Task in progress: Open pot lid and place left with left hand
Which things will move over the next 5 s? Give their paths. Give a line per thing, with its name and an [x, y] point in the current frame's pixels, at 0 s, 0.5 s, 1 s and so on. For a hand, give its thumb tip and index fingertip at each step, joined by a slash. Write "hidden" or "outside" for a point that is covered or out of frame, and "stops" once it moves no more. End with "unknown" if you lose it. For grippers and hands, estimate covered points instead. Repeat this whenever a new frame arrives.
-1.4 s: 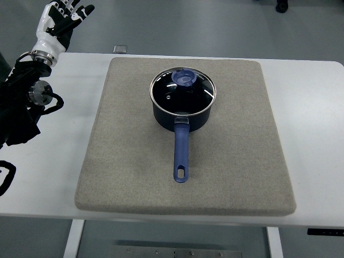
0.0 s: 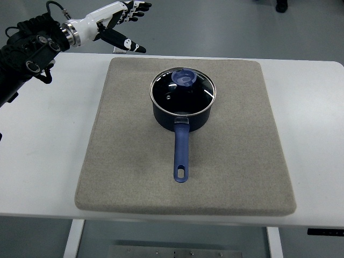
glass pot lid with blue knob: [183, 91] [183, 91] [183, 91] [183, 91] [183, 91] [183, 90] [186, 90] [183, 86] [125, 53] [111, 59] [105, 73]
white and black robot hand: [145, 51]/[150, 5] [151, 66]/[172, 28] [162, 76]/[193, 48] [170, 86]/[206, 61] [170, 89]/[207, 68] [167, 90]/[198, 76] [174, 84]/[199, 73] [171, 81]/[195, 68] [116, 50]/[131, 35] [103, 58]/[116, 42] [98, 73]/[111, 57]

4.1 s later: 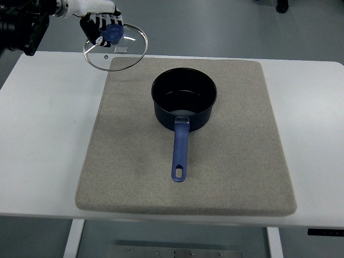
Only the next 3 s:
glass pot lid with blue knob: [116, 47] [110, 61] [103, 75] [113, 83] [126, 87] stops
white and black robot hand: [107, 45]/[120, 29] [102, 60]/[115, 44] [97, 75]/[110, 60] [106, 83]/[119, 67] [117, 90]/[137, 63] [131, 78]/[143, 40] [137, 68]/[141, 25]

